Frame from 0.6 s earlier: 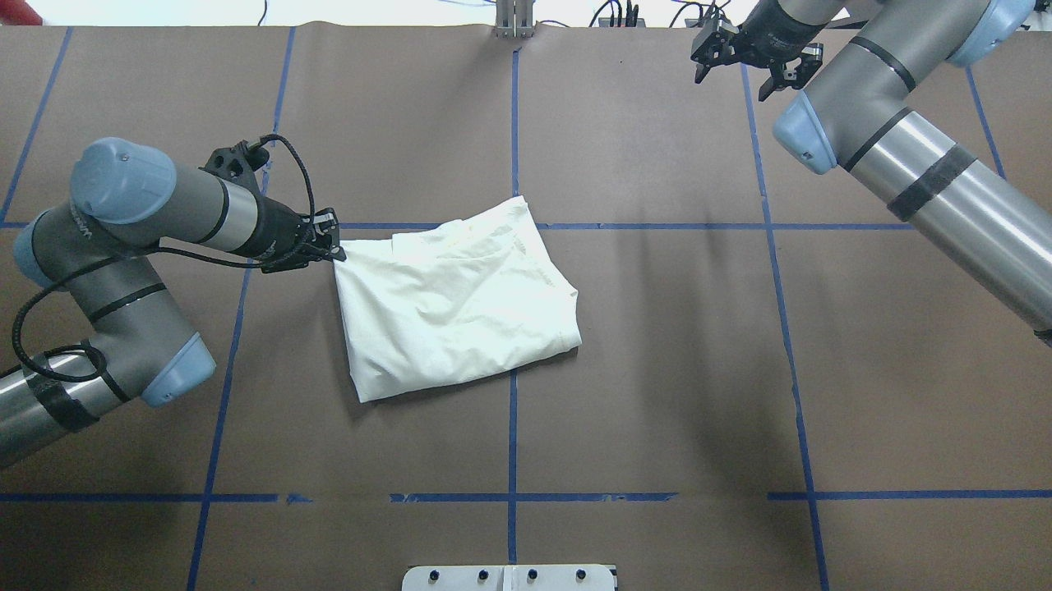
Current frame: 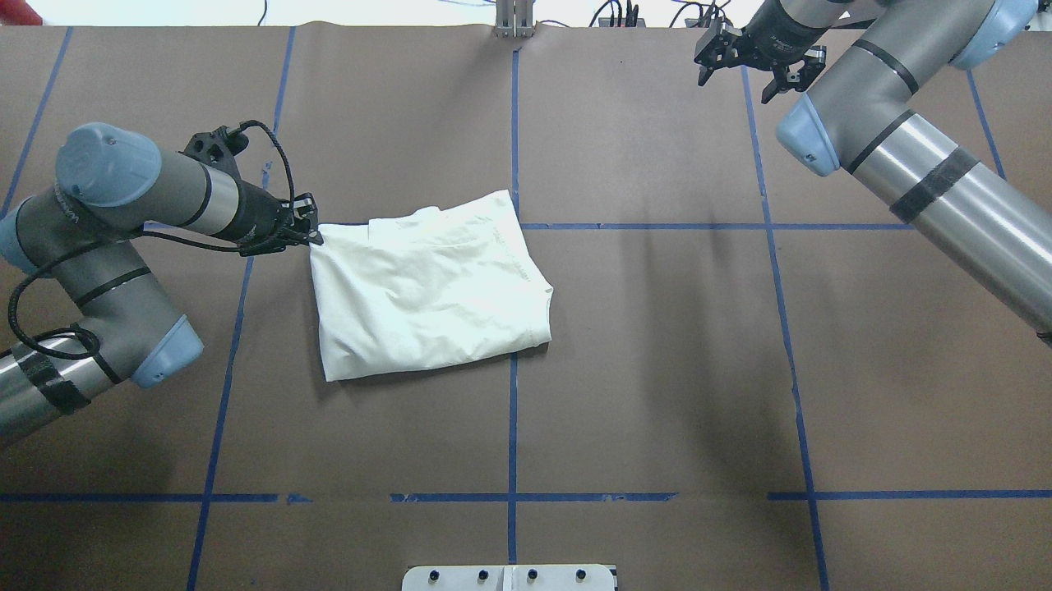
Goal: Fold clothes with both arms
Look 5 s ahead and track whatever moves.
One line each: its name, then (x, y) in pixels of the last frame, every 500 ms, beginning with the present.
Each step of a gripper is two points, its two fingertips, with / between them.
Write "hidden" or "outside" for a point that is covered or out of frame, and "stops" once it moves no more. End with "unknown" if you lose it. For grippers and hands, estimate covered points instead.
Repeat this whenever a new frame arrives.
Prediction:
robot's left gripper: (317, 240)/(318, 239) (271, 216)/(297, 202) (138, 145)/(197, 134) outside outside outside outside outside outside outside outside
robot's right gripper: (703, 83)/(761, 98) (733, 76)/(792, 90) (844, 77)/(903, 84) (971, 124)/(1030, 123) outside outside outside outside outside outside outside

